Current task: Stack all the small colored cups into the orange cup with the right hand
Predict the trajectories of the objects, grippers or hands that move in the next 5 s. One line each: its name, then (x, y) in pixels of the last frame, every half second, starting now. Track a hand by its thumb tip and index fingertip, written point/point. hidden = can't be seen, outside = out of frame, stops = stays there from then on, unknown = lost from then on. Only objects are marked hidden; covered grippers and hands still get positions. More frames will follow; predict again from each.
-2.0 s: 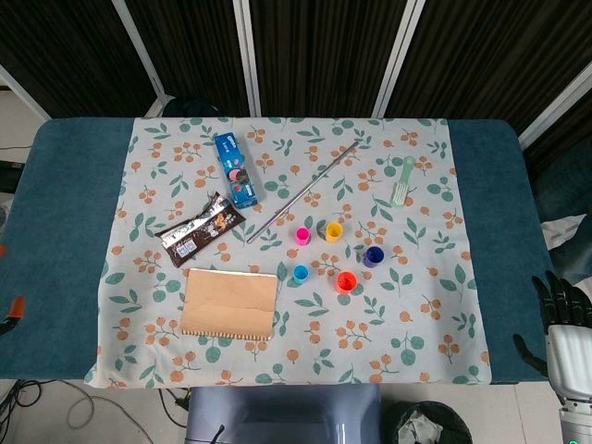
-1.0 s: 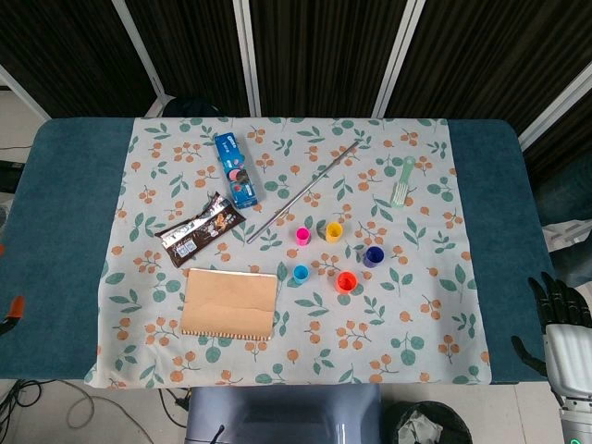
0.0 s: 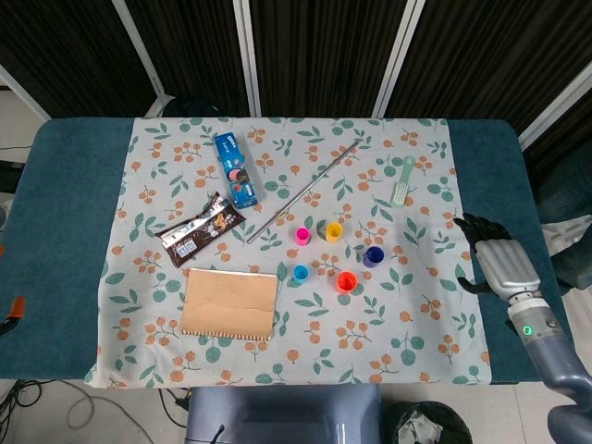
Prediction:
dark blue cup: (373, 256) (373, 256) (373, 256) (373, 256) (373, 256) (373, 256) (372, 255) (365, 259) (352, 272) (349, 280) (346, 281)
right robot hand: (459, 278)/(454, 219) (413, 270)/(404, 228) (393, 266)/(386, 232) (380, 266)/(374, 238) (376, 268)/(371, 243) (374, 266)/(370, 245) (372, 264)/(369, 245) (365, 270)/(360, 249) (353, 283)/(346, 262) (350, 291)/(343, 269) (352, 292)/(338, 254)

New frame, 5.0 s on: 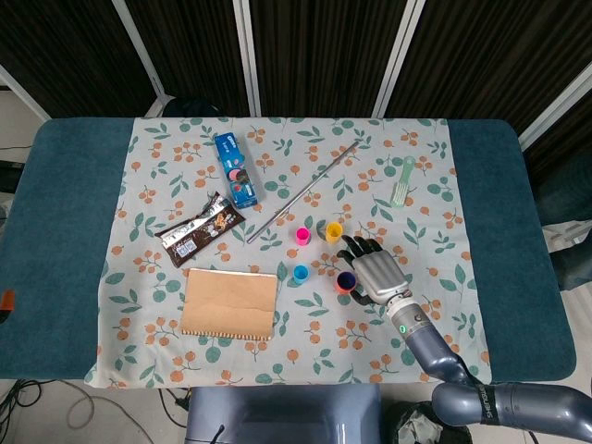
yellow cup: (333, 232) (333, 232) (333, 232) (333, 232) (333, 232) (333, 232) (333, 232) (334, 233) (334, 228) (338, 242) (349, 267)
right robot hand: (352, 292)/(338, 254) (354, 273)/(341, 238) (347, 248)/(338, 214) (344, 243)/(337, 212) (343, 245)/(338, 219) (337, 244)/(334, 220) (332, 242)/(330, 221) (334, 242)/(331, 223) (333, 238)/(331, 219) (339, 253)/(332, 232) (352, 279)/(344, 257)

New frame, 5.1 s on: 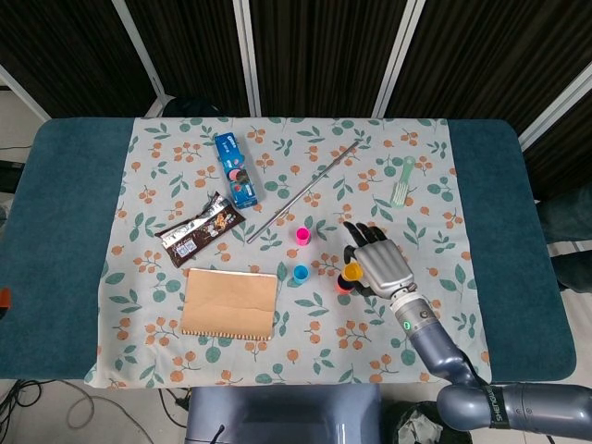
light blue cup: (301, 274) (301, 274) (301, 274) (301, 274) (301, 274) (301, 274) (301, 274) (301, 275) (304, 270) (334, 270) (348, 275)
right robot hand: (355, 284)/(347, 262) (352, 290)/(343, 269) (350, 293)/(334, 254) (326, 290)/(309, 253) (304, 289)/(289, 257) (305, 286)/(294, 261) (304, 285)/(294, 263) (303, 284)/(295, 267) (304, 280)/(297, 262) (334, 280)/(327, 261) (350, 285)/(344, 265)

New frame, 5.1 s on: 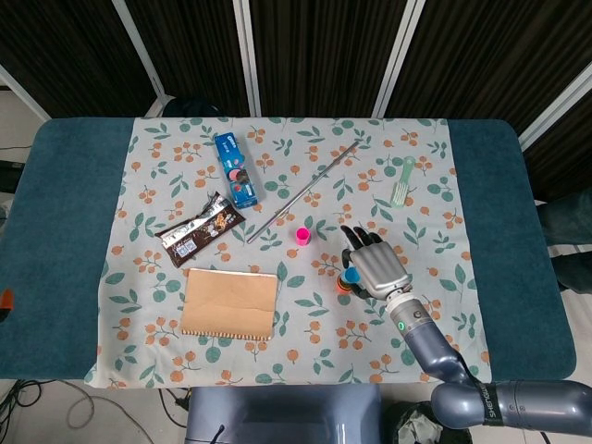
pink cup: (302, 236) (302, 236) (302, 236) (302, 236) (302, 236) (302, 236) (302, 236) (302, 236) (302, 236) (302, 236) (321, 245)
right robot hand: (352, 286)/(346, 266) (355, 290)/(349, 271) (341, 286)/(326, 245) (307, 267)/(295, 229) (298, 253)/(290, 220) (301, 248)/(296, 223) (302, 247)/(299, 227) (302, 246)/(299, 228) (301, 245)/(298, 229) (301, 244)/(298, 228) (319, 254)/(315, 237)

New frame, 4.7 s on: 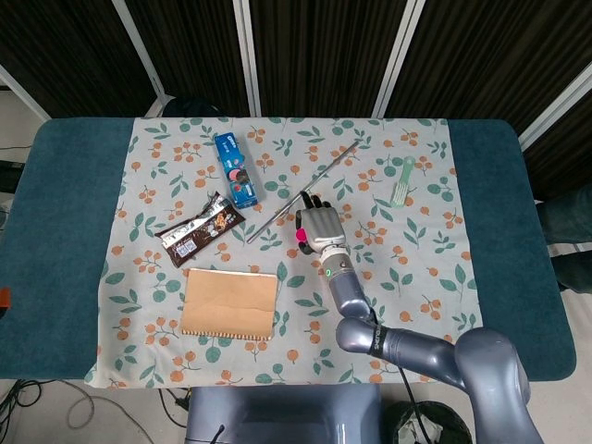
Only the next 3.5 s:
pink cup: (302, 235) (333, 251) (354, 269) (351, 277) (350, 280) stops
right robot hand: (301, 243)/(298, 228) (332, 261)/(327, 244) (354, 279)/(347, 262) (353, 287)/(346, 269) (354, 289)/(345, 267) (355, 283)/(342, 244) (384, 291)/(372, 239) (426, 308)/(422, 253)

